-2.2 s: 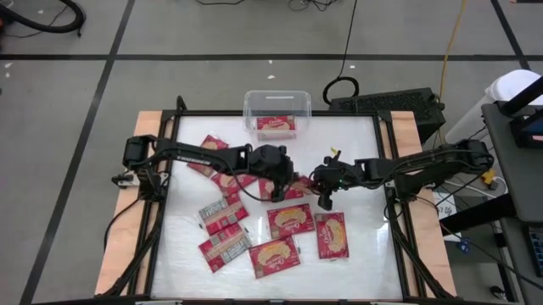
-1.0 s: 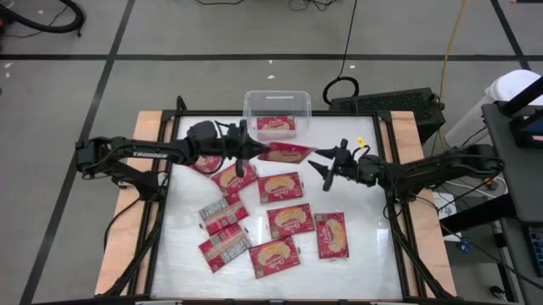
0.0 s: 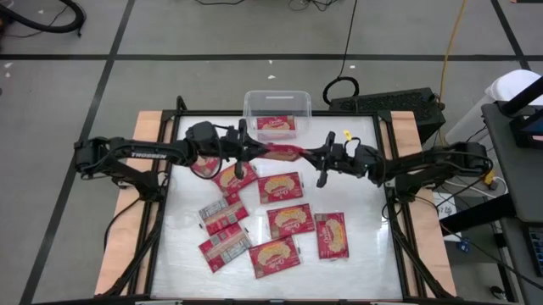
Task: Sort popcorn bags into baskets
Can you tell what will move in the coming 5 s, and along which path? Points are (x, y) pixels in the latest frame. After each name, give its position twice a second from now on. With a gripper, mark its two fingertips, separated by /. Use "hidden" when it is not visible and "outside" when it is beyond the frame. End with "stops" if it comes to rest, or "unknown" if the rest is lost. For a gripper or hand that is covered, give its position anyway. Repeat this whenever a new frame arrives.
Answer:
red popcorn bag: (281, 152) (274, 132) (267, 113) (269, 111) (273, 114) (277, 116) (277, 125) stops
robot's left gripper: (270, 148)/(270, 151) (242, 124)/(247, 137) (240, 151)/(242, 161) (241, 163)/(242, 171) (241, 168)/(242, 176) (241, 168)/(242, 177) (241, 168)/(242, 177) (240, 176)/(240, 185) (238, 181)/(239, 189) (244, 182)/(246, 190) (247, 182)/(249, 190)
robot's right gripper: (299, 152)/(299, 151) (295, 136)/(295, 136) (289, 110)/(290, 110) (287, 96)/(287, 95) (286, 103)/(286, 103) (290, 110)/(291, 109) (289, 108)/(291, 105) (278, 125)/(279, 121) (284, 181)/(286, 176) (291, 192)/(295, 185) (300, 196)/(305, 188)

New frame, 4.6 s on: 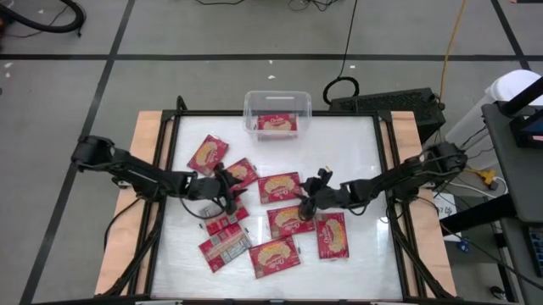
red popcorn bag: (281, 187) (281, 187) (281, 187) (276, 188) (272, 187) (275, 184) (277, 187) (277, 187) (274, 180) (278, 177) (280, 169)
robot's left gripper: (245, 182)/(247, 189) (247, 182)/(250, 190) (250, 180)/(252, 188) (250, 179)/(252, 187) (252, 177)/(254, 185) (256, 161)/(261, 179) (270, 170)/(270, 182) (280, 180)/(280, 181) (275, 172)/(275, 172) (277, 168)/(277, 170) (274, 164)/(274, 166)
robot's right gripper: (294, 194)/(298, 186) (299, 197)/(304, 188) (300, 198)/(304, 191) (296, 192)/(296, 191) (291, 185)/(291, 184) (290, 182)/(290, 182) (289, 182)/(289, 182) (291, 177)/(291, 177) (298, 178)/(301, 171) (300, 192)/(303, 182) (302, 186)/(304, 175)

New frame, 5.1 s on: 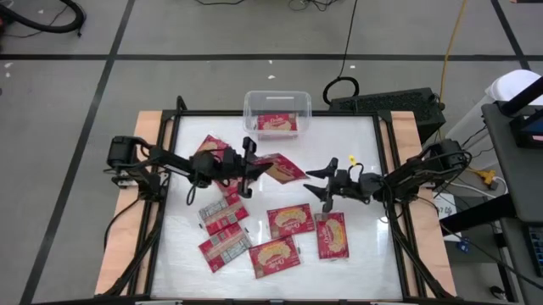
red popcorn bag: (280, 168) (279, 168) (279, 164) (278, 155) (277, 152) (276, 155) (277, 155) (279, 159) (284, 166) (287, 170) (287, 171)
robot's left gripper: (273, 162)/(273, 164) (274, 161)/(273, 162) (268, 147)/(268, 148) (270, 149)/(270, 151) (270, 148)/(270, 149) (270, 148)/(270, 150) (271, 151)/(271, 152) (269, 141)/(270, 153) (264, 145)/(265, 158) (265, 155)/(264, 170) (275, 163)/(274, 174)
robot's right gripper: (303, 185)/(305, 173) (294, 178)/(298, 165) (293, 177)/(296, 165) (292, 176)/(296, 164) (293, 166)/(297, 154) (294, 170)/(296, 158) (295, 163)/(295, 163) (299, 163)/(299, 162) (303, 168)/(303, 168) stops

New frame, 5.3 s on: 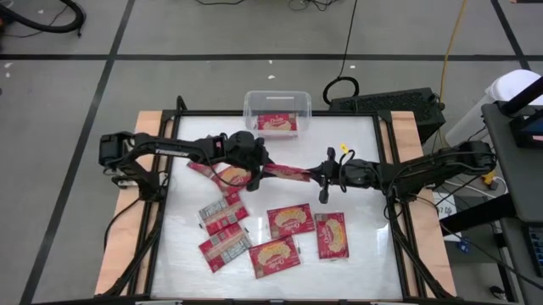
red popcorn bag: (287, 172) (287, 169) (280, 151) (277, 102) (278, 103) (278, 112) (275, 112) (273, 111) (276, 121) stops
robot's left gripper: (276, 166)/(275, 175) (277, 165)/(277, 167) (269, 147)/(269, 148) (264, 101)/(264, 102) (268, 102)/(268, 103) (270, 110)/(270, 111) (268, 106)/(268, 108) (266, 104)/(267, 106) (261, 90)/(265, 97) (253, 91)/(256, 97) (256, 148)/(257, 153)
robot's right gripper: (302, 172)/(302, 172) (302, 168)/(302, 168) (304, 168)/(308, 159) (305, 180)/(308, 170) (305, 182)/(308, 173) (305, 182)/(308, 173) (305, 182)/(308, 173) (305, 182)/(308, 173) (305, 182)/(308, 173) (305, 183)/(308, 174) (308, 205)/(310, 197)

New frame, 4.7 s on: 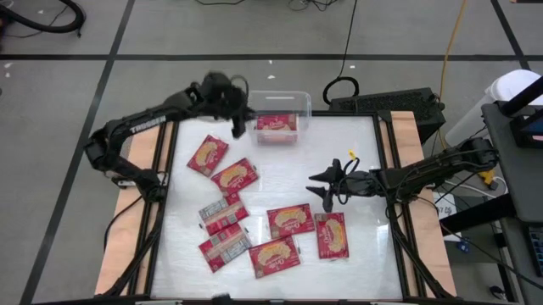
red popcorn bag: (290, 221) (290, 221) (288, 212) (286, 204) (283, 195) (283, 186) (280, 186) (279, 191) (282, 199) (286, 213) (284, 218)
robot's left gripper: (255, 114)/(256, 119) (258, 166)/(258, 171) (257, 176)/(257, 181) (258, 175)/(258, 181) (257, 185)/(256, 190) (262, 184)/(262, 199) (270, 185)/(270, 191) (268, 189)/(268, 190) (268, 199)/(268, 200) (272, 212)/(271, 213) (271, 216)/(271, 216)
robot's right gripper: (306, 188)/(309, 180) (307, 218)/(308, 210) (305, 231)/(304, 221) (303, 220)/(303, 216) (297, 200)/(297, 200) (294, 190)/(294, 190) (291, 194)/(291, 194) (290, 202)/(290, 199) (287, 190)/(287, 182) (280, 187)/(280, 177) (275, 195)/(273, 184)

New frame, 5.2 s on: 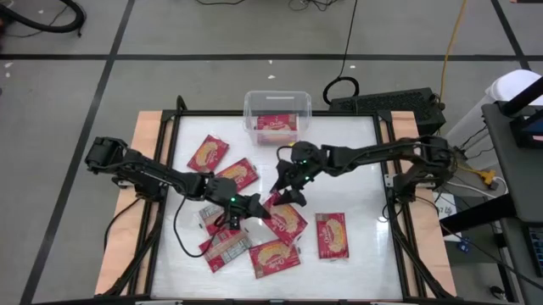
red popcorn bag: (283, 219) (283, 211) (287, 202) (284, 186) (291, 173) (296, 164) (291, 164) (279, 167) (277, 168) (273, 176) (273, 184)
robot's left gripper: (270, 217)/(270, 217) (272, 209)/(271, 209) (275, 178)/(273, 193) (259, 162)/(265, 182) (267, 179)/(270, 196) (269, 172)/(271, 191) (269, 163)/(271, 182) (270, 172)/(270, 180) (265, 170)/(265, 172) (257, 181)/(257, 182) (261, 186)/(261, 187)
robot's right gripper: (273, 205)/(270, 194) (273, 203)/(272, 201) (281, 195)/(280, 194) (283, 180)/(283, 179) (294, 163)/(294, 163) (307, 161)/(307, 160) (299, 166)/(299, 165) (291, 165)/(291, 164) (283, 168)/(284, 162) (294, 169)/(298, 161) (283, 176)/(286, 167)

